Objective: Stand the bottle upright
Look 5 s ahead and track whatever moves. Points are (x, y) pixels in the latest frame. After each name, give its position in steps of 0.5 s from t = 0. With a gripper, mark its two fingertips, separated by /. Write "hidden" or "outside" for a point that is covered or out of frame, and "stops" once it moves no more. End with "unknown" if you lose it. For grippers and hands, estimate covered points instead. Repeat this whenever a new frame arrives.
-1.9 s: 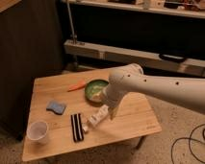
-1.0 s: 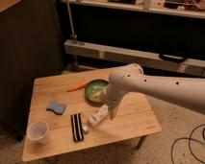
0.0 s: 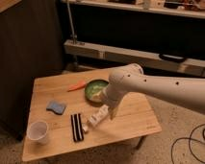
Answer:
robot's right gripper: (109, 117)/(91, 100) (105, 116)/(86, 101) (93, 117)/(73, 104) (96, 123)/(77, 110) (99, 124)/(81, 111) (101, 123)/(81, 110) (101, 123)/(81, 111) (101, 124)/(82, 112) (100, 125)/(82, 113) stops

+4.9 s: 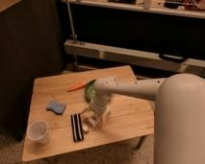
white plastic bottle: (98, 117) (98, 117) (98, 117) (98, 117) (98, 117) (98, 117) (98, 117) (97, 117) (97, 115) (99, 111) (103, 110)
robot's right gripper: (99, 125)/(81, 114) (100, 126)/(82, 115) (100, 126)/(82, 115) (99, 126)/(82, 115) (100, 127)/(83, 116) (102, 124)/(85, 113) (102, 122)/(84, 112) (101, 123)/(85, 114) (95, 121)/(90, 118) (94, 114)/(93, 113) (98, 111)/(97, 110)

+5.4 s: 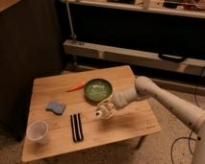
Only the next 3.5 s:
white plastic bottle: (105, 111) (105, 113) (104, 114) (100, 116) (97, 117) stops
robot's right gripper: (99, 110)/(99, 109) (100, 111)/(100, 110) (100, 112)/(100, 111) (97, 113)/(96, 112) (93, 116)/(92, 115) (93, 116)/(93, 115) (94, 118)/(91, 114) (98, 125)/(88, 110)

